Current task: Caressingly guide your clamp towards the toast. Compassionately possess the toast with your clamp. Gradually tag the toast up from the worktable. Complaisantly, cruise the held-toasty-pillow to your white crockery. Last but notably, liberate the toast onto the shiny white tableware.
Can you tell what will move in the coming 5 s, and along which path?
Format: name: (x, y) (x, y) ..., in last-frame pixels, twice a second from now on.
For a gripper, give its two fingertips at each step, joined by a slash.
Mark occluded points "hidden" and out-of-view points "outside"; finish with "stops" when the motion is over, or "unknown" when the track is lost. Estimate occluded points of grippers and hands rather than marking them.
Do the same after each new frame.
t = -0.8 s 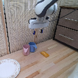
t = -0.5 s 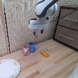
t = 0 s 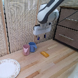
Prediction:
golden toy bread: (45, 54) (45, 54) (45, 54) (45, 54) (45, 50) (45, 47) (44, 44) (38, 45) (31, 45) (21, 47) (12, 52)
gripper: (45, 37)/(39, 39) (47, 42)/(42, 43) (48, 48)/(43, 50) (48, 53)/(43, 54) (48, 54)/(44, 55) (48, 49)/(45, 50) (47, 43)/(43, 44) (40, 42)/(36, 43) (33, 43)/(29, 45) (24, 44)/(19, 46) (13, 50)/(7, 52)

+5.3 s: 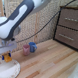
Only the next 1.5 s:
golden toy bread: (7, 58) (6, 69) (5, 70) (5, 70)
gripper: (7, 57)/(1, 59) (6, 70)/outside (4, 71)/outside (7, 62)/outside

